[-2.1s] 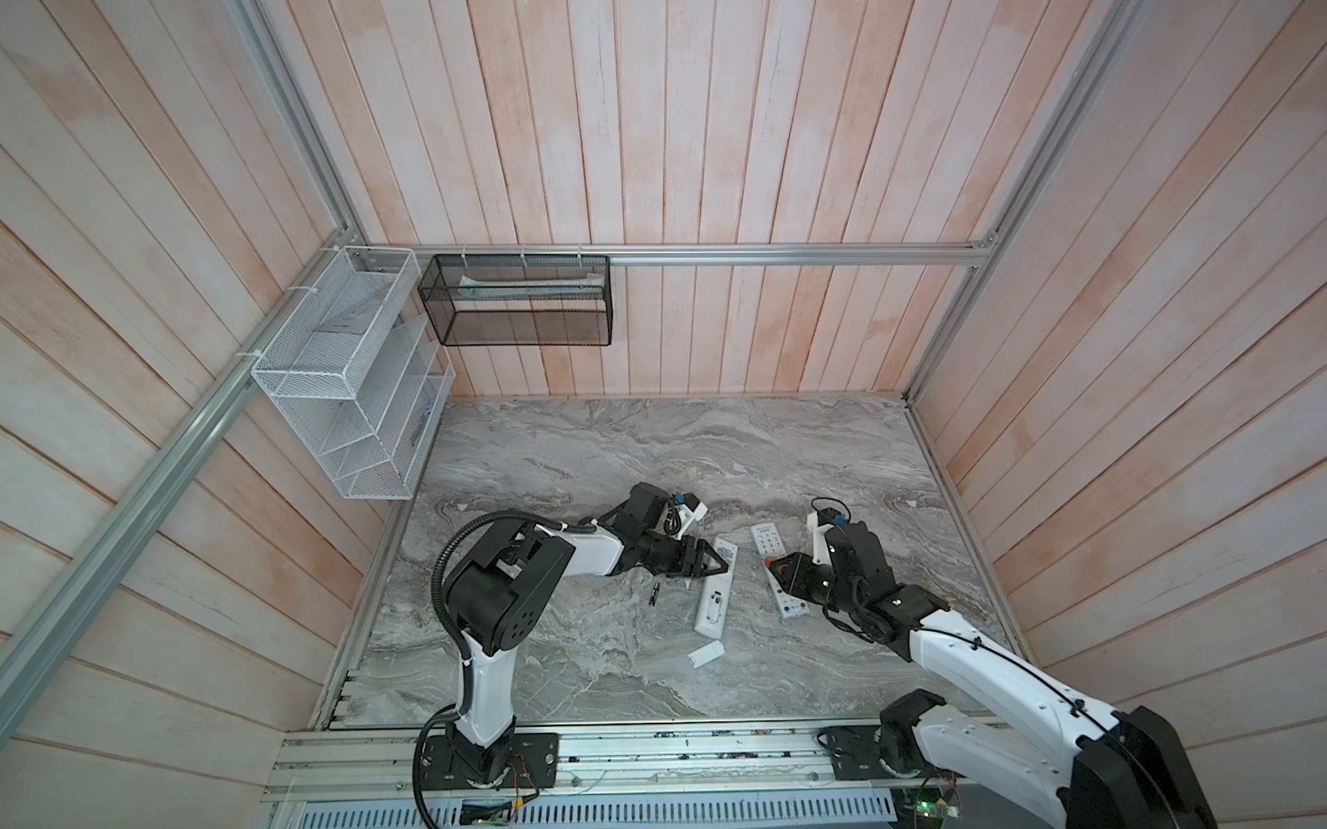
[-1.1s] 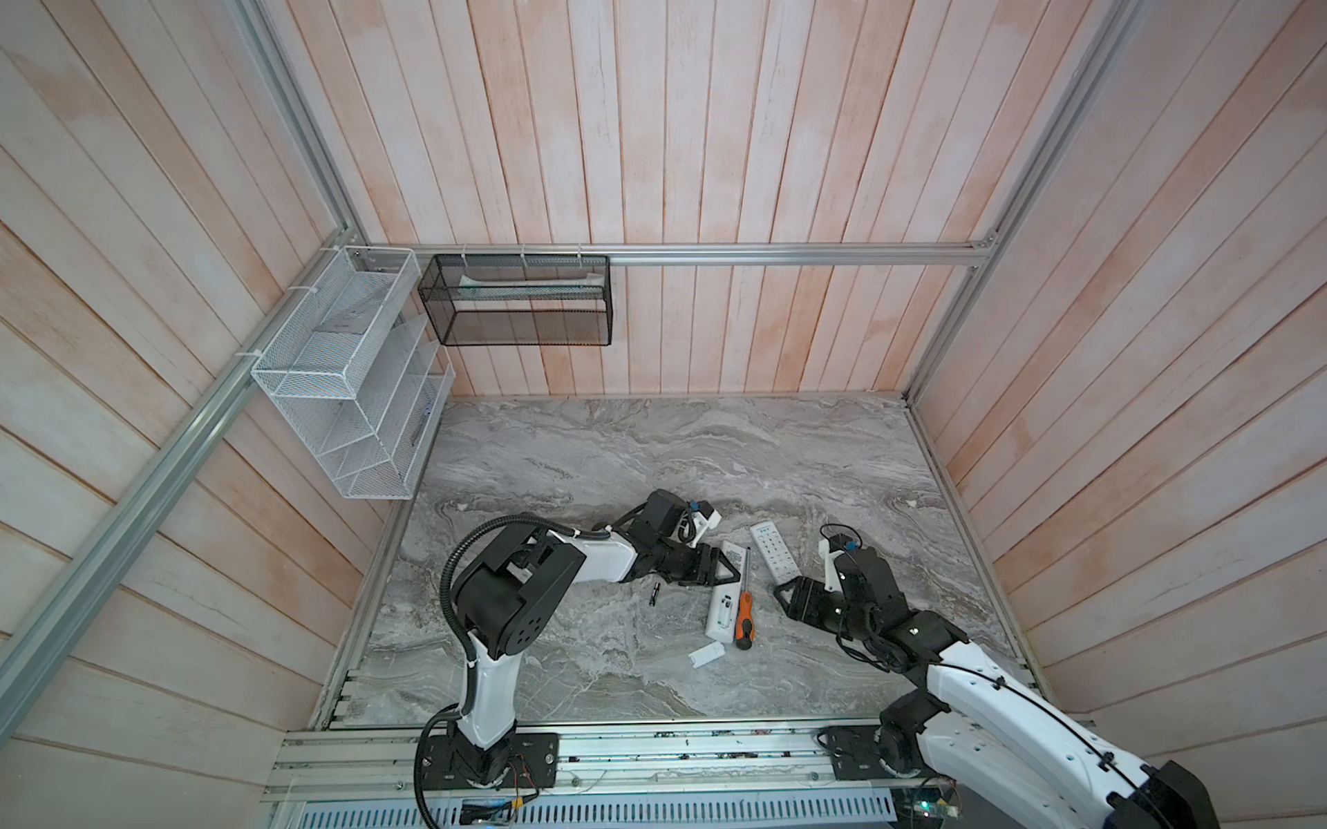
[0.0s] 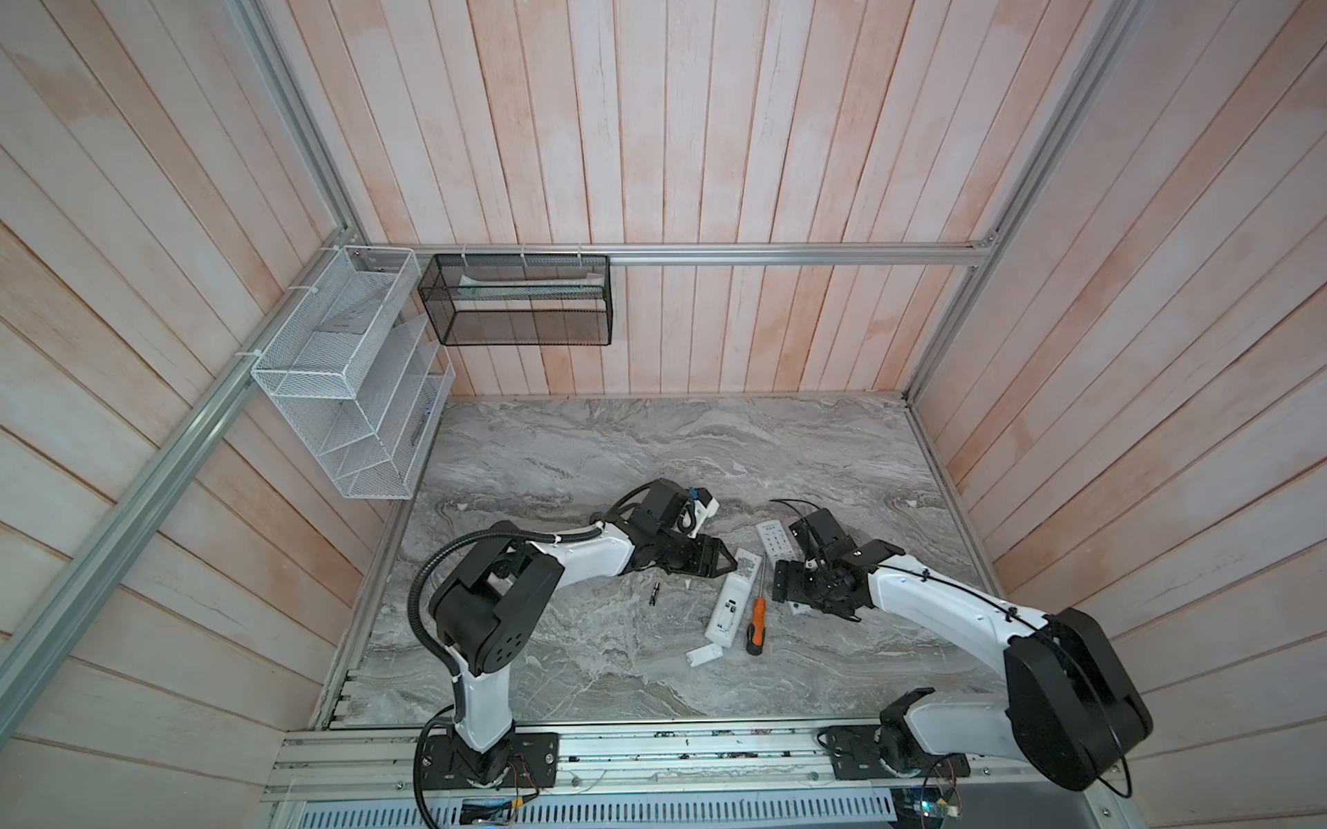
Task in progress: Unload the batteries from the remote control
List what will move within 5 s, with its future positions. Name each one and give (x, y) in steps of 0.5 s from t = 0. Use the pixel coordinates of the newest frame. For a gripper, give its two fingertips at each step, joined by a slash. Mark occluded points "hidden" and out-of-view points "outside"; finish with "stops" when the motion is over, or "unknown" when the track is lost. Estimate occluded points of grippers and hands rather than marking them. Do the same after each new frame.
white remote control: (786, 568) (790, 566) (796, 564) (763, 516) (699, 516) (688, 515) (682, 516) (680, 518) (673, 526) (662, 539) (651, 553)
robot's left gripper: (713, 564)/(736, 567) (699, 526)/(724, 533) (673, 540)/(697, 545) (658, 534)/(677, 535) (677, 505)/(686, 507) (682, 506)/(690, 510) (692, 505)/(695, 509) (692, 509)/(695, 510) (659, 489)/(679, 494) (622, 542)/(639, 558) (647, 541)/(664, 566)
robot's right gripper: (776, 589)/(823, 598) (781, 582)/(821, 588) (783, 579)/(807, 582) (755, 539)/(772, 541) (703, 544)/(710, 542) (693, 543)/(696, 541) (686, 550)/(687, 546) (685, 551)/(687, 546) (730, 516)/(743, 516) (734, 528)/(750, 527) (736, 538)/(753, 538)

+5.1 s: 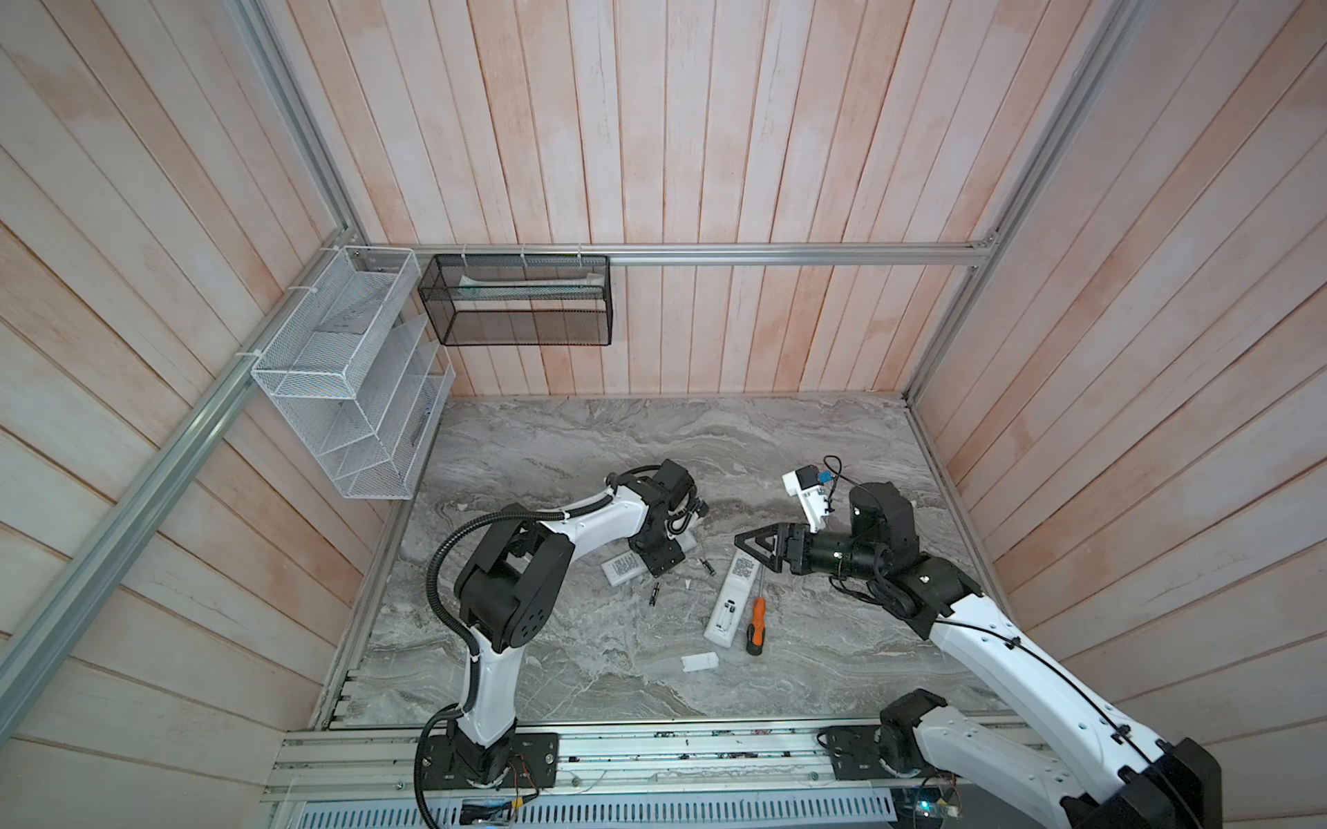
robot's left gripper: (648, 539)/(667, 568) (592, 491)/(635, 502) (576, 545)/(596, 519) (565, 553)/(585, 527) (559, 556)/(580, 531) (560, 557)/(580, 532) (562, 558)/(581, 532) (579, 552)/(595, 529) (608, 547)/(618, 535) stops
robot's right gripper: (736, 539)/(755, 539) (717, 539)/(742, 506) (674, 534)/(669, 485) (678, 556)/(664, 516) (671, 559)/(659, 523) (669, 560)/(660, 533) (670, 569)/(664, 548) (674, 563)/(671, 539) (674, 565)/(671, 541) (673, 566)/(671, 537) (681, 502)/(712, 468)

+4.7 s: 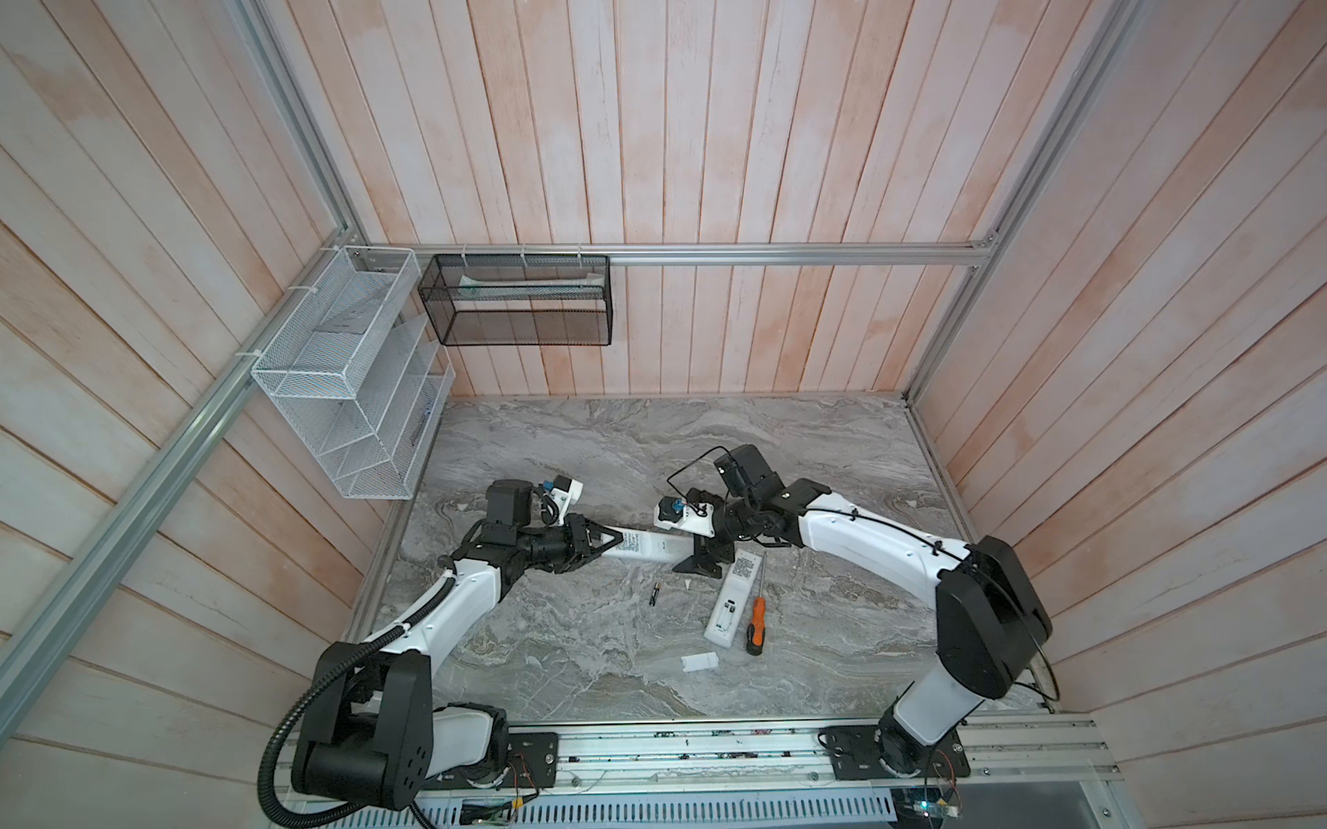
white remote control: (651, 547) (641, 549) (616, 545) stops
white battery cover: (682, 551) (672, 555) (647, 551) (645, 551) (645, 551) (645, 551) (645, 551) (645, 550) (645, 549) (674, 546) (697, 543)
robot's left gripper: (618, 541)/(621, 538) (612, 544)/(616, 541) (592, 542)/(596, 539) stops
robot's right gripper: (674, 570)/(674, 520) (693, 478)/(725, 469) (653, 527)/(686, 531) (631, 543)/(665, 548) (628, 549)/(660, 556) (628, 547)/(658, 555) (625, 544)/(657, 553) (625, 544)/(656, 549) (630, 543)/(669, 542) (659, 530)/(703, 527) (658, 522)/(698, 518)

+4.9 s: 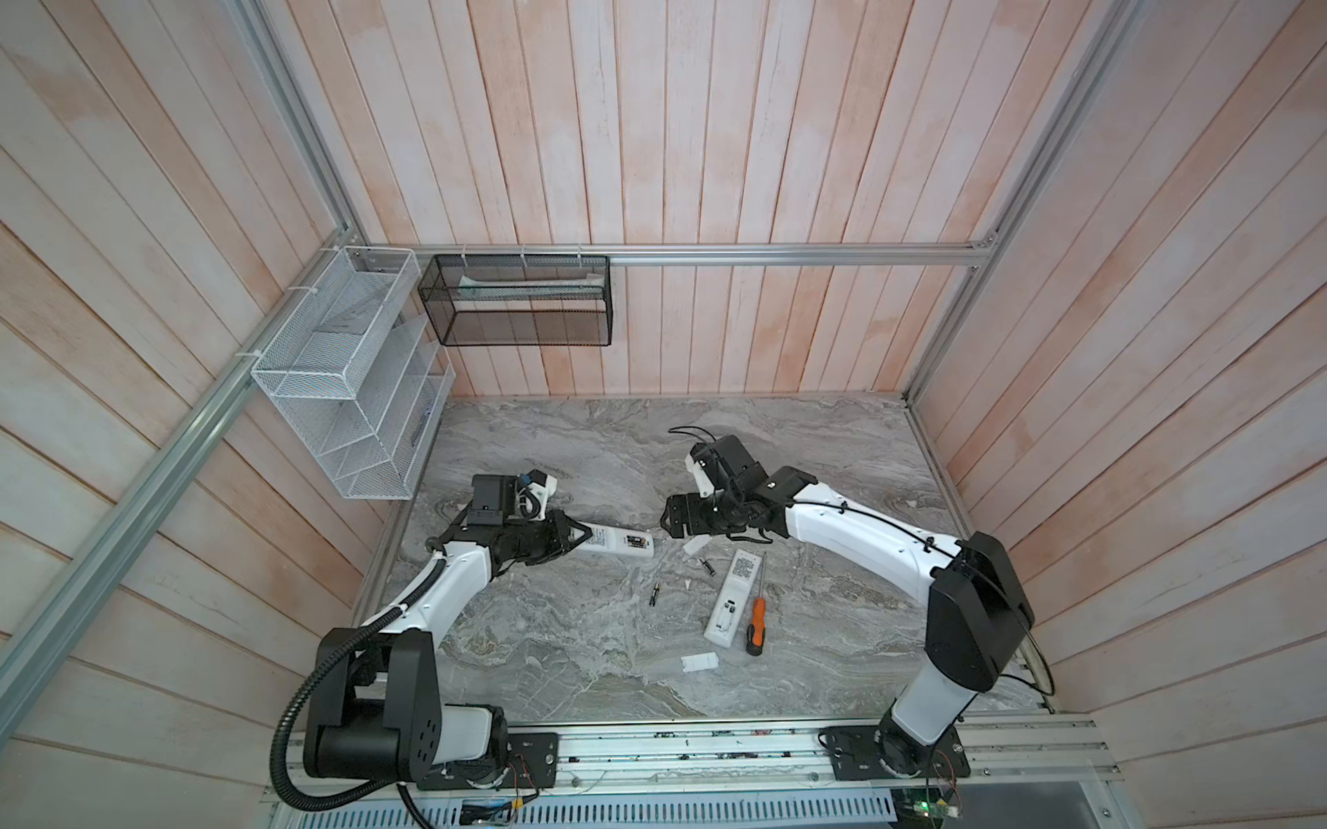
white remote control: (605, 539) (616, 541) (628, 564) stops
orange-handled screwdriver: (759, 605) (759, 605) (759, 605) (759, 605) (762, 606) (767, 607) (777, 582) (710, 507) (678, 506) (672, 514) (670, 528)
robot's left gripper: (584, 536)/(589, 533) (591, 538)/(596, 535) (585, 571)/(602, 557) (563, 571)/(598, 549) (551, 558)/(589, 538) (553, 555)/(591, 535) (564, 543)/(597, 521) (604, 511)/(623, 500) (633, 500)/(642, 494) (658, 497)/(662, 496) (663, 487)/(664, 486)
robot's right gripper: (661, 523)/(703, 520) (706, 537)/(746, 541) (732, 583)/(773, 588) (742, 624)/(778, 628) (751, 636)/(780, 639) (756, 634)/(770, 636) (769, 617)/(784, 618) (709, 546)/(720, 541) (685, 554)/(691, 547) (681, 563)/(684, 555) (680, 578)/(682, 571)

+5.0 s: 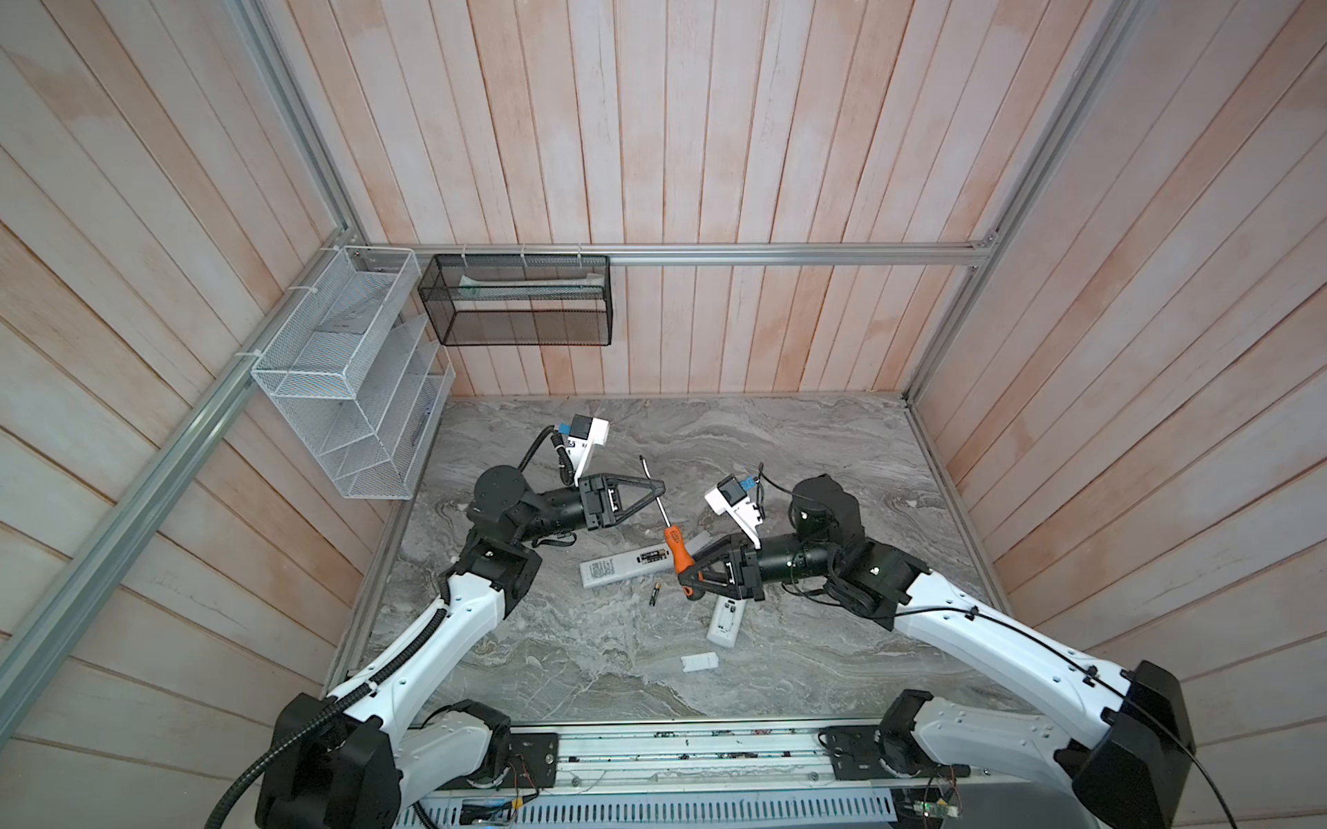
orange-handled screwdriver: (670, 528) (668, 513) (663, 498) (655, 483) (656, 487) (658, 489) (665, 488) (692, 484) (720, 507) (722, 524) (718, 531)
robot's left gripper: (663, 487)/(664, 486) (664, 483)/(664, 483) (644, 469)/(644, 468) (629, 462)/(629, 461) (629, 466)/(629, 464) (633, 468)/(632, 466) (635, 467)/(635, 466) (596, 491)/(605, 467) (608, 533)/(645, 540) (605, 560)/(632, 601) (594, 559)/(617, 600)
robot's right gripper: (680, 578)/(682, 571) (680, 577)/(680, 570) (703, 537)/(724, 524) (680, 508)/(704, 503) (669, 501)/(684, 499) (669, 502)/(678, 500) (670, 502)/(676, 501) (711, 493)/(717, 493) (736, 511)/(744, 511) (735, 536)/(744, 537) (733, 542)/(741, 543)

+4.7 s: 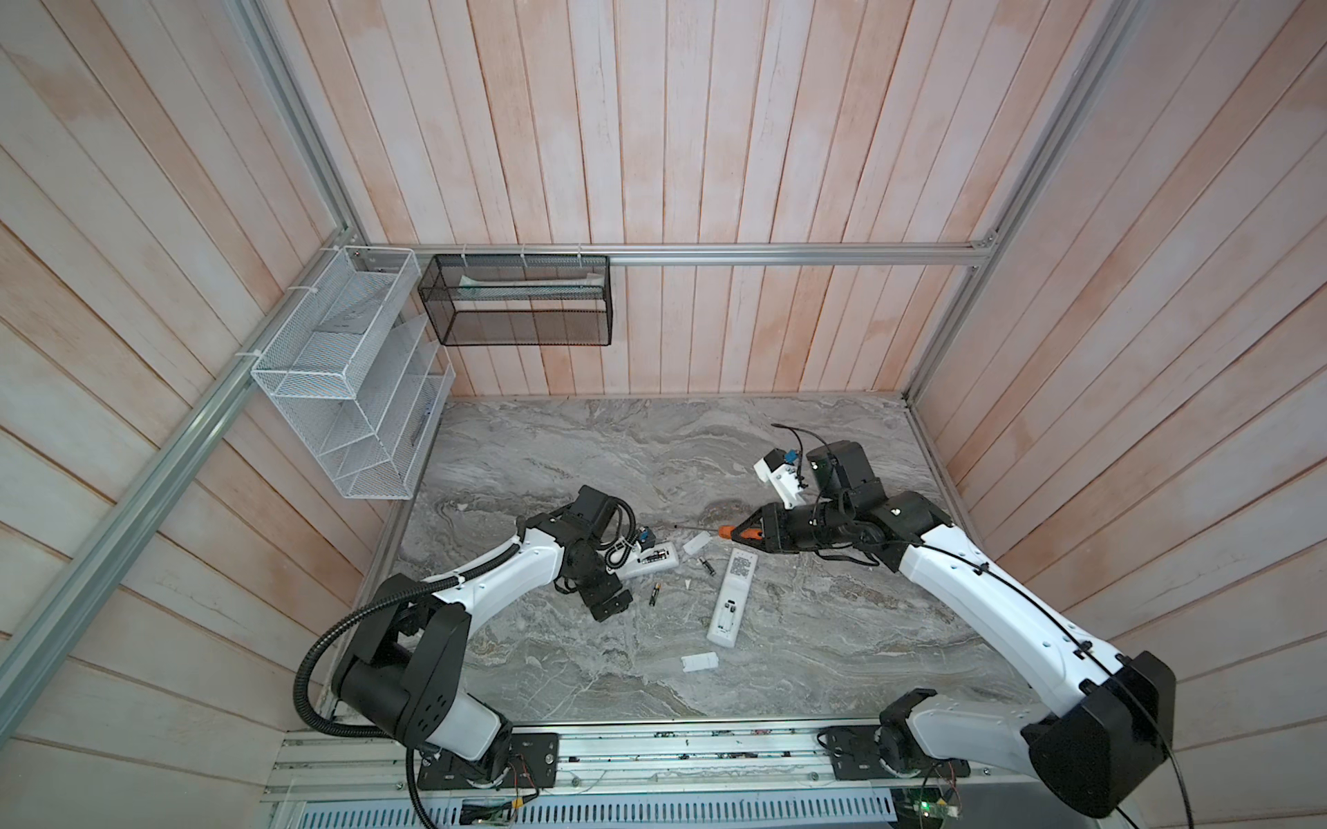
orange-handled screwdriver: (719, 531) (718, 531) (716, 532) (716, 537) (717, 543) (716, 545) (714, 548) stops
robot's right gripper: (733, 536)/(741, 537) (731, 539)/(739, 540) (728, 537)/(736, 539) (727, 533)/(736, 534) (730, 547)/(739, 547) (728, 549)/(737, 548) stops

